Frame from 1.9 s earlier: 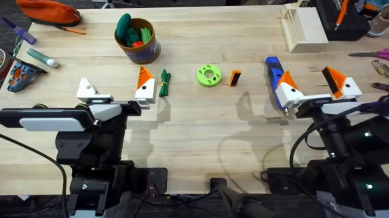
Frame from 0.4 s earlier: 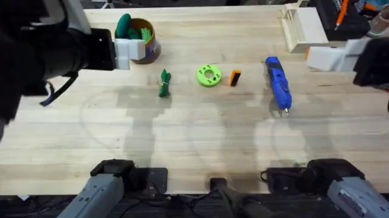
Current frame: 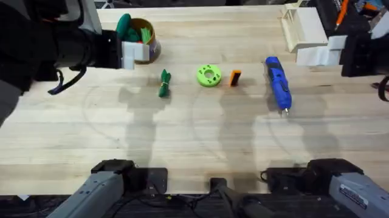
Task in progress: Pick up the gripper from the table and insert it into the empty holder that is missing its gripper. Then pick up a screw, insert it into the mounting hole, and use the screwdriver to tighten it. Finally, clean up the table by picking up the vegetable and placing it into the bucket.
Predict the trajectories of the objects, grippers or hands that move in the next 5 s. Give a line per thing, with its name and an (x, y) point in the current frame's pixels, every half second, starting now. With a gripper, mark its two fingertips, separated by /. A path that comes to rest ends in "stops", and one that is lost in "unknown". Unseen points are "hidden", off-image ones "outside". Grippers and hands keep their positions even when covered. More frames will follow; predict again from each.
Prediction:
left gripper: (111, 64)/(143, 63) (126, 68)/(159, 68) (140, 76)/(172, 82) (145, 79)/(176, 89) (154, 78)/(164, 86) (153, 76)/(163, 84) (135, 53)/(145, 58) (117, 36)/(132, 38) (98, 41)/(136, 39) (67, 44)/(114, 36) (52, 61)/(117, 43)

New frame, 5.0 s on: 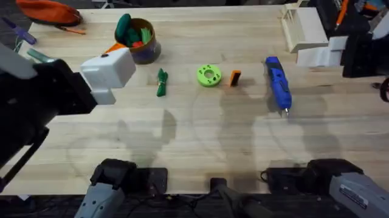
left gripper: (52, 61)/(117, 43) (73, 33)/(148, 30) (109, 65)/(170, 71) (138, 71)/(190, 93) (157, 83)/(201, 116) (169, 92)/(205, 138) (173, 95)/(206, 145) (172, 94)/(206, 142) (170, 91)/(205, 138) stops

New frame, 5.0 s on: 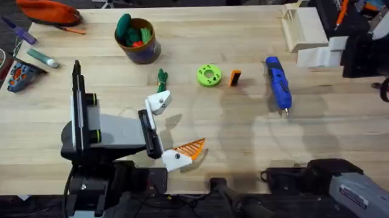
right gripper: (299, 58)/(345, 58) (293, 57)/(340, 57) (259, 67)/(304, 67) (233, 76)/(275, 76) (226, 74)/(265, 74) (219, 78)/(253, 79) (223, 79)/(250, 81) (226, 79)/(246, 81) (229, 79)/(243, 80) (230, 78)/(242, 80) (232, 78)/(240, 79)

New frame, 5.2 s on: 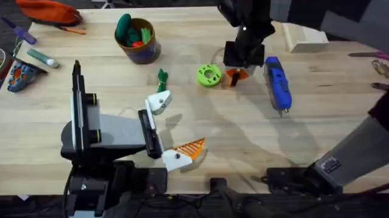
orange gripper finger with black pad: (234, 79) (234, 75) (230, 51) (218, 62) (210, 80) (208, 96) (206, 94) (204, 94) (201, 98) (196, 101) (192, 104)
right gripper: (232, 78)/(239, 79) (232, 74)/(239, 76) (228, 50)/(235, 53) (218, 59)/(223, 66) (217, 77)/(221, 84) (217, 94)/(220, 99) (216, 92)/(219, 97) (213, 91)/(217, 97) (210, 94)/(214, 100) (206, 97)/(209, 103) (201, 100)/(205, 106)

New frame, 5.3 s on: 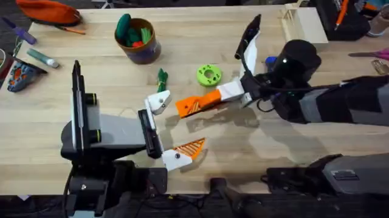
orange gripper finger with black pad: (190, 106) (187, 103) (184, 98) (184, 101) (181, 104) stops
right gripper: (199, 102)/(203, 108) (196, 98)/(200, 105) (193, 94)/(197, 101) (193, 97)/(197, 104) (191, 99)/(195, 107) stops

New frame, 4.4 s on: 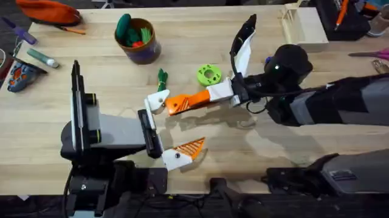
orange gripper finger with black pad: (179, 104) (179, 104) (182, 104) (184, 105) (182, 106) (180, 106) (179, 105) (178, 105) (176, 104) (172, 102) (168, 100)
right gripper: (188, 100)/(192, 107) (188, 100)/(192, 107) (192, 100)/(196, 107) (193, 101)/(198, 108) (191, 103)/(196, 109) (189, 102)/(193, 109) (188, 101)/(192, 108) (187, 101)/(191, 107) (185, 100)/(189, 107) (181, 97)/(185, 105) (177, 96)/(182, 104)

